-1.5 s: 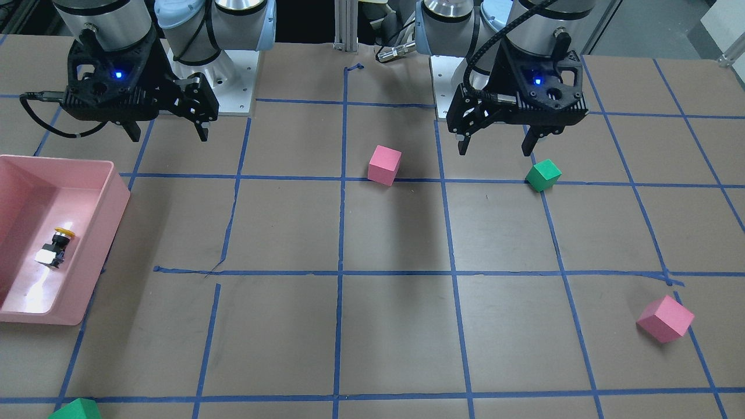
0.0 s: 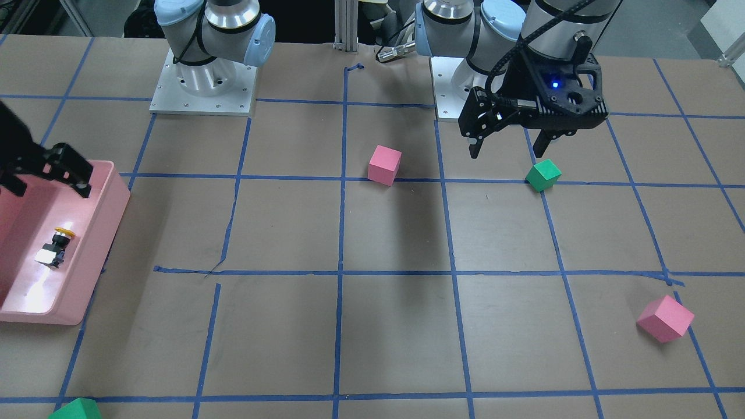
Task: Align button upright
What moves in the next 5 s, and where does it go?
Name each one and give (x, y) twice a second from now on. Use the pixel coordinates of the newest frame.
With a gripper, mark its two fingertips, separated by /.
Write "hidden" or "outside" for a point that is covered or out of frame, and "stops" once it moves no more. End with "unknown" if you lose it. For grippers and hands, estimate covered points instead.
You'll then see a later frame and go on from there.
yellow-capped push button: (55, 248) (55, 248) (55, 248) (55, 248) (55, 248) (55, 248) (54, 248) (52, 249) (51, 249) (33, 246) (15, 244)
robot's right gripper: (86, 193)/(27, 192) (53, 240)/(1, 237) (59, 247)/(12, 244) (62, 247)/(15, 245) (62, 254)/(16, 251) (65, 259)/(20, 256) (70, 257)/(26, 254) (71, 255)/(33, 252) (58, 255)/(38, 253) (42, 255)/(21, 254) (12, 252)/outside

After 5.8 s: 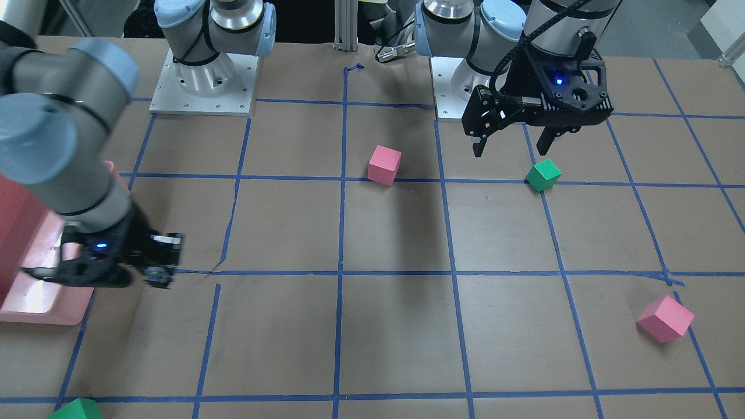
yellow-capped push button: (161, 267) hidden hidden hidden hidden (346, 264) stops
robot's left gripper: (537, 152)/(478, 154) (537, 152)/(479, 154) (537, 152)/(479, 155) (537, 152)/(479, 154) (537, 152)/(479, 154) (537, 152)/(479, 154) (537, 152)/(479, 155) (537, 152)/(479, 155) (533, 155)/(476, 157) (515, 162)/(464, 168) (479, 181)/(432, 188)
robot's right gripper: (171, 269)/(148, 269) (310, 260)/(290, 260) (352, 267)/(334, 268) (356, 268)/(337, 270) (355, 265)/(336, 267) (360, 258)/(323, 263) (285, 243)/(235, 244) (184, 170)/(124, 169) (183, 123)/(119, 121) (202, 141)/(138, 140) (206, 152)/(143, 150)

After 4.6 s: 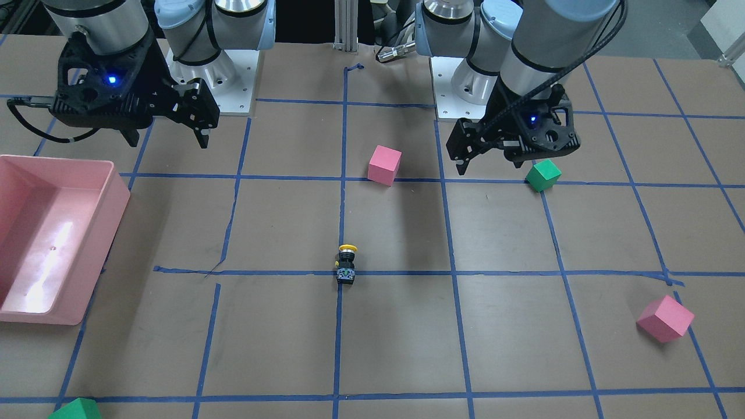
robot's left gripper: (512, 164)/(461, 171) (472, 184)/(426, 190) (420, 203)/(377, 208) (389, 221)/(348, 227) (374, 238)/(334, 243) (373, 252)/(332, 252) (368, 254)/(330, 252) (354, 257)/(335, 255) (348, 260)/(329, 258) (352, 236)/(333, 238) (346, 240)/(335, 254)

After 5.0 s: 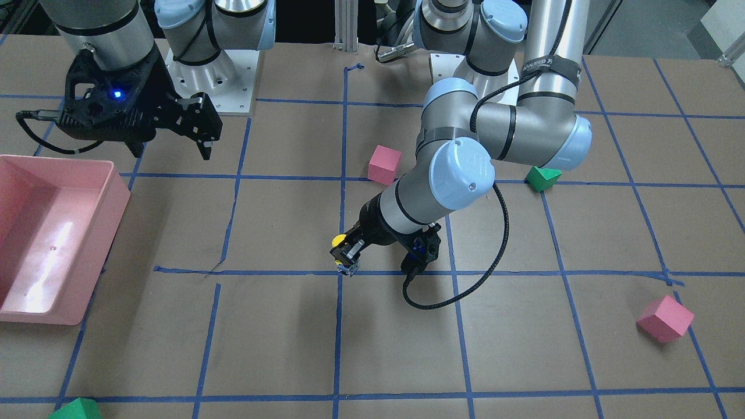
robot's left gripper: (347, 239)/(335, 253) (333, 256)/(325, 273) (334, 251)/(327, 268) (335, 248)/(328, 265) (341, 241)/(327, 273) (361, 241)/(335, 272) (399, 205)/(356, 215) (485, 170)/(431, 173) (506, 133)/(450, 136) (510, 133)/(452, 129) (514, 137)/(453, 129)

